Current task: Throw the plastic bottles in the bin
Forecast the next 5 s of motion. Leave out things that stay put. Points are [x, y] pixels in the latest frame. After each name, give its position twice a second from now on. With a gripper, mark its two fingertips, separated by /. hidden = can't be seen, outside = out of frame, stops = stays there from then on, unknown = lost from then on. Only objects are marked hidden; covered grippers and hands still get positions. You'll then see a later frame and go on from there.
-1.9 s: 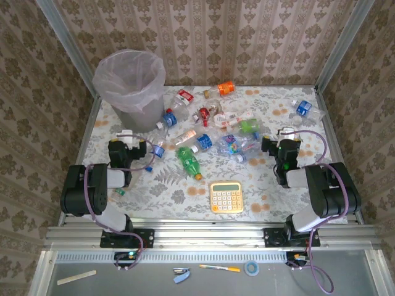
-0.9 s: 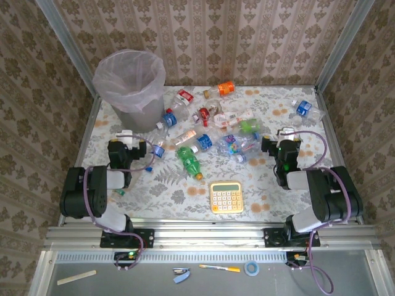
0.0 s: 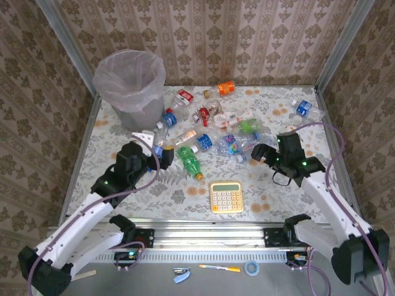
clear bottle with white cap and purple label: [254, 147] [255, 148] [257, 150] [257, 150] [256, 147] [255, 144] [249, 139] [242, 135] [240, 134] [230, 131] [173, 105]
robot's left gripper: [146, 142]/[169, 147] [156, 148]/[178, 158] [147, 153]/[170, 164] [145, 155]/[167, 166] [149, 155]/[171, 167] [181, 149]/[197, 165] [219, 151]/[233, 169] [230, 149]/[243, 162] [235, 150]/[242, 157] [230, 145]/[237, 151] [176, 118]/[185, 122]
robot's right gripper: [256, 152]/[276, 162] [250, 148]/[267, 158] [250, 147]/[264, 158] [253, 151]/[262, 158] [252, 154]/[261, 159] [252, 147]/[260, 152] [237, 138]/[246, 141] [233, 139]/[242, 141] [232, 138]/[240, 141] [226, 138]/[243, 142] [239, 142]/[258, 144]

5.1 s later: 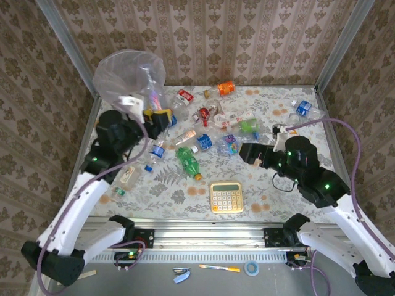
large bottle with white and orange label: [294, 132] [294, 132] [294, 132] [294, 132] [294, 132] [294, 132] [294, 132] [294, 132] [291, 131] [285, 122] [254, 116]
robot's left gripper: [158, 107]/[168, 111] [126, 98]/[137, 99] [115, 73]/[135, 69] [95, 64]/[120, 64] [121, 96]/[143, 103] [153, 112]/[171, 126] [153, 114]/[171, 130] [149, 113]/[167, 128] [150, 114]/[167, 129] [153, 114]/[170, 129] [161, 116]/[176, 131]
robot's right gripper: [242, 145]/[261, 147] [242, 151]/[262, 152] [242, 153]/[263, 154] [250, 153]/[273, 157] [272, 149]/[294, 159] [282, 144]/[302, 154] [281, 141]/[299, 149] [280, 141]/[294, 147] [280, 143]/[292, 149] [274, 135]/[287, 140] [245, 136]/[258, 136]

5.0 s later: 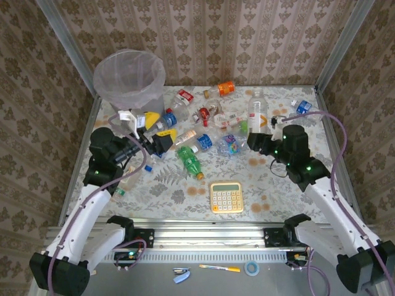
large bottle with white and orange label: [257, 116] [214, 124] [191, 129] [187, 131] [189, 131] [193, 129] [161, 102] [139, 73] [128, 59] hidden hidden
robot's left gripper: [159, 115]/[174, 130] [174, 120]/[186, 134] [178, 122]/[190, 135] [183, 124]/[191, 133] [190, 123]/[197, 133] [186, 115]/[194, 123] [152, 90]/[162, 94] [132, 69]/[144, 71] [103, 51]/[127, 50] [88, 50]/[117, 51] [106, 76]/[133, 81]
robot's right gripper: [250, 135]/[263, 136] [213, 147]/[226, 143] [189, 153]/[201, 146] [187, 157]/[200, 149] [189, 157]/[205, 148] [198, 156]/[219, 144] [215, 155]/[236, 146] [219, 156]/[240, 148] [220, 154]/[241, 147] [219, 156]/[240, 150] [217, 156]/[238, 151]

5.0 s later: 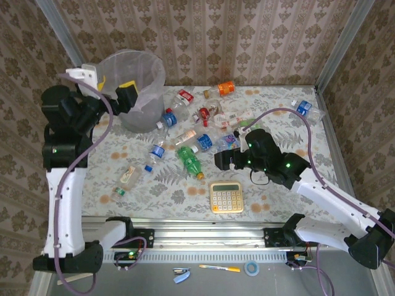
green bottle with yellow cap: [189, 162] [189, 162] [189, 162] [189, 162] [189, 162] [189, 162] [188, 162] [188, 161] [188, 156] [190, 148] [194, 138]
robot's left gripper: [106, 77]/[133, 83] [106, 104]/[133, 110] [108, 117]/[134, 122] [109, 123]/[134, 127] [110, 125]/[135, 130] [111, 127]/[136, 131] [112, 127]/[136, 131] [112, 127]/[136, 131] [114, 128]/[137, 131] [121, 126]/[142, 129] [158, 129]/[177, 136]
robot's right gripper: [217, 156]/[237, 151] [209, 154]/[229, 150] [199, 152]/[218, 147] [192, 152]/[209, 149] [185, 162]/[202, 157] [186, 170]/[201, 165] [187, 171]/[198, 167] [186, 170]/[197, 166] [186, 166]/[197, 163] [188, 158]/[199, 154] [193, 148]/[204, 144]

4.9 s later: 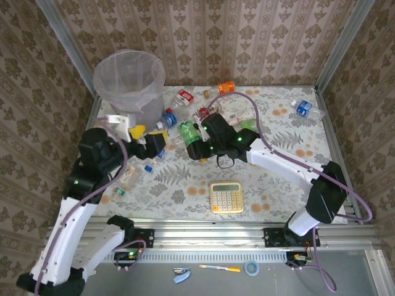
green bottle with yellow cap: [193, 140] [199, 132] [202, 127] [200, 129] [199, 131] [198, 131] [193, 132] [175, 131] [155, 121] [123, 87] [99, 59]
robot's left gripper: [145, 127]/[164, 132] [172, 127]/[190, 135] [184, 126]/[200, 130] [191, 126]/[205, 128] [196, 126]/[205, 127] [196, 126]/[204, 126] [191, 126]/[199, 127] [179, 127]/[187, 128] [149, 116]/[160, 117] [119, 89]/[134, 93] [94, 56]/[113, 60]
robot's right gripper: [191, 151]/[202, 147] [197, 143]/[209, 138] [200, 141]/[212, 137] [200, 144]/[211, 139] [197, 147]/[208, 141] [196, 146]/[207, 141] [190, 154]/[208, 143] [193, 161]/[211, 150] [199, 161]/[218, 150] [201, 160]/[221, 149] [204, 157]/[224, 147]

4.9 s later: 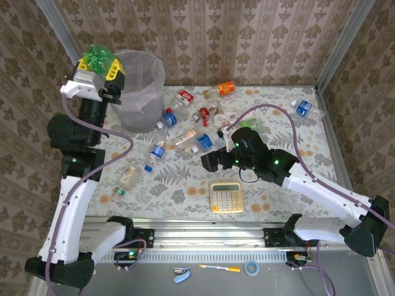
green bottle with yellow cap: [100, 63] [96, 46] [131, 81] [140, 102] [146, 115] stops
robot's left gripper: [94, 56]/[114, 61] [89, 42]/[109, 45] [95, 60]/[122, 59] [70, 62]/[104, 66] [82, 91]/[115, 104] [96, 107]/[126, 122] [111, 121]/[136, 133] [117, 127]/[141, 137] [117, 127]/[141, 137] [141, 129]/[162, 144] [187, 141]/[203, 161]
robot's right gripper: [204, 157]/[224, 147] [207, 153]/[227, 145] [208, 156]/[227, 148] [212, 153]/[232, 149] [227, 148]/[246, 153] [229, 149]/[245, 158] [228, 144]/[241, 154] [229, 137]/[244, 150] [233, 134]/[246, 147] [235, 138]/[244, 147] [238, 145]/[246, 152]

